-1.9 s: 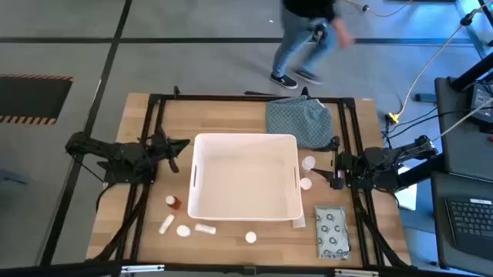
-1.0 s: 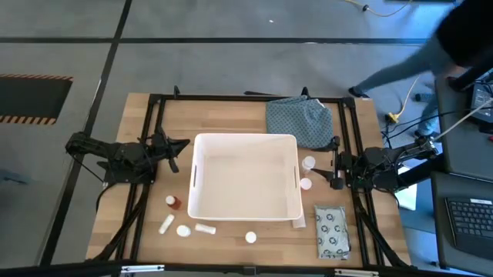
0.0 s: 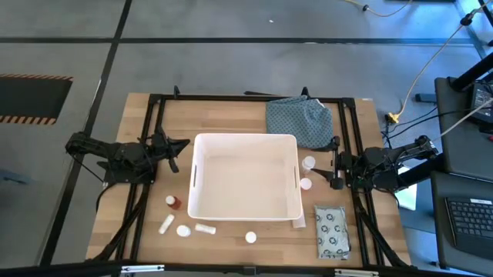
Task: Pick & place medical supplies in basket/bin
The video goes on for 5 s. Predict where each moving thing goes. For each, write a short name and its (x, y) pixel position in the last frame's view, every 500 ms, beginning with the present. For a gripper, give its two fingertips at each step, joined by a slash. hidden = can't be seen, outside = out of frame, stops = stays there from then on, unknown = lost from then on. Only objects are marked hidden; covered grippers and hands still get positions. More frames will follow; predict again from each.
robot's left gripper: (190, 141)/(190, 141) (190, 141)/(190, 141) (190, 141)/(190, 141) (190, 141)/(190, 141) (190, 141)/(190, 141) (190, 141)/(190, 141) (190, 141)/(190, 141) (190, 140)/(190, 141) (185, 135)/(187, 145) (199, 155)/(198, 165) (180, 160)/(180, 170)

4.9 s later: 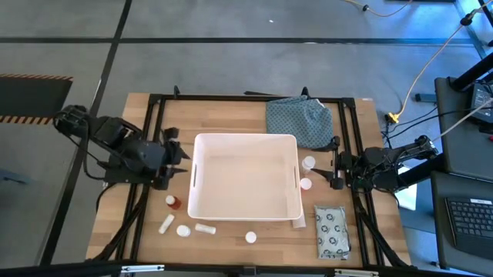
robot's left gripper: (189, 159)/(187, 170) (167, 172)/(169, 181) (162, 174)/(169, 180) (165, 177)/(173, 183) (170, 192)/(178, 198) (170, 197)/(178, 203) (167, 193)/(175, 200) (167, 197)/(175, 203) (168, 199)/(174, 204) (165, 201)/(169, 205) (157, 183)/(162, 188)

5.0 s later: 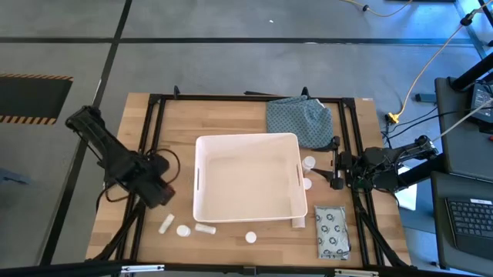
red bottle with white cap: hidden (178, 155) (211, 165) (244, 175) hidden hidden hidden hidden hidden (237, 177) (237, 177)
robot's left gripper: (157, 183)/(162, 188) (167, 151)/(170, 156) (203, 150)/(205, 158) (237, 167)/(237, 174) (230, 169)/(228, 176) (232, 166)/(227, 171) (235, 171)/(231, 176) (239, 171)/(234, 176) (239, 173)/(234, 178) (240, 171)/(233, 178) (238, 161)/(232, 170)

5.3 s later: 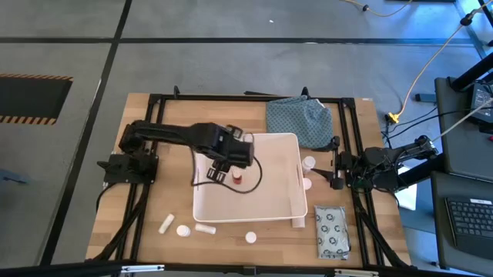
robot's left gripper: (232, 151)/(228, 161) (207, 156)/(207, 168) (200, 171)/(200, 184) (206, 172)/(206, 185) (204, 187)/(206, 201) (194, 220)/(198, 236) (185, 234)/(187, 251) (186, 240)/(189, 256) (187, 245)/(190, 261) (179, 234)/(181, 249) (178, 229)/(181, 241)

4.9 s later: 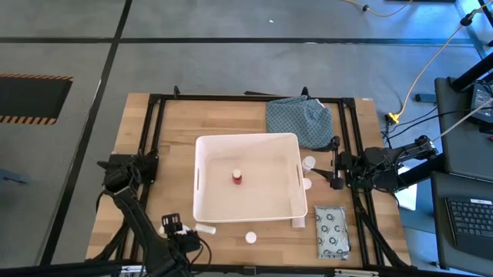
robot's left gripper: (178, 228)/(180, 242) (173, 233)/(179, 242) (167, 220)/(174, 229) (174, 220)/(182, 228) (172, 218)/(181, 225) (177, 223)/(185, 229) (180, 223)/(188, 230) stops

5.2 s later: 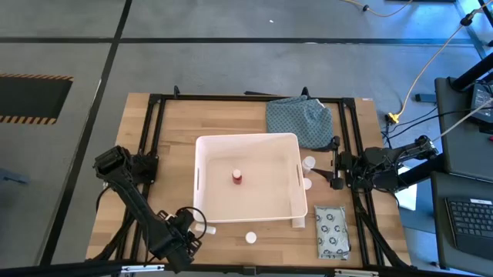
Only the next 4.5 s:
white pill bottle: hidden hidden hidden (202, 264) (216, 228) (233, 184) (245, 161) hidden hidden hidden
robot's left gripper: (180, 227)/(188, 233) (178, 226)/(185, 232) (179, 228)/(184, 235) (191, 256)/(195, 265) (227, 226)/(229, 237) (242, 173)/(244, 182) (244, 158)/(246, 165) (246, 161)/(248, 169) (243, 164)/(245, 172) (243, 165)/(245, 172)

